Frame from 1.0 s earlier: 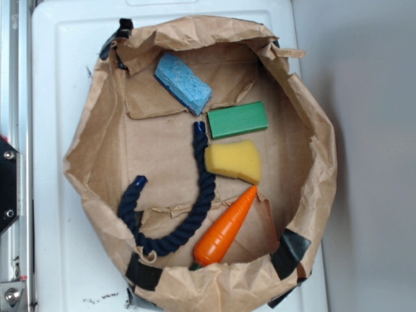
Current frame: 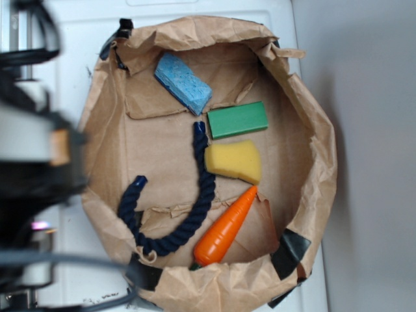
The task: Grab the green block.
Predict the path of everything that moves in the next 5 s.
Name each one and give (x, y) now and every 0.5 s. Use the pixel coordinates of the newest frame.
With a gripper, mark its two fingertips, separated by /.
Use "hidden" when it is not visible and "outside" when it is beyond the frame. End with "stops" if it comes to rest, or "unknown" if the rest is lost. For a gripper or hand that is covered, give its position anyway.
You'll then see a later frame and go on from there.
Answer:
robot's right gripper: (44, 149)/(42, 258) (162, 141)/(165, 236) (163, 141)/(167, 235) (191, 136)/(196, 211) (208, 128)/(212, 194) (215, 113)/(224, 176) (207, 81)/(221, 143) (219, 77)/(237, 137) (232, 104)/(247, 162) (242, 104)/(256, 161) (228, 90)/(242, 144)

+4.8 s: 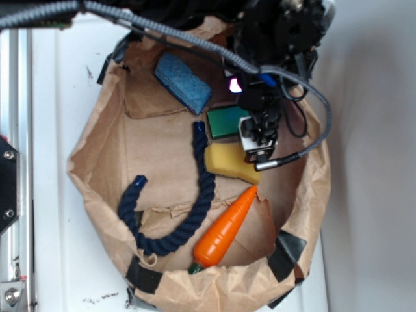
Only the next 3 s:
green block: (237, 120) (237, 121) (239, 123) (239, 125) (237, 126) (227, 128) (204, 133)
yellow sponge: (234, 161) (232, 163) (232, 164) (227, 163) (220, 162) (212, 164) (199, 169)
dark blue rope: (172, 203) (172, 203) (172, 203) (170, 203) (167, 204) (163, 206) (157, 208)
robot's right gripper: (235, 90)/(250, 145) (230, 97)/(244, 150) (243, 119)/(256, 171) (245, 123)/(257, 172) (244, 128)/(253, 167) (236, 132)/(243, 172) (201, 123)/(208, 172)

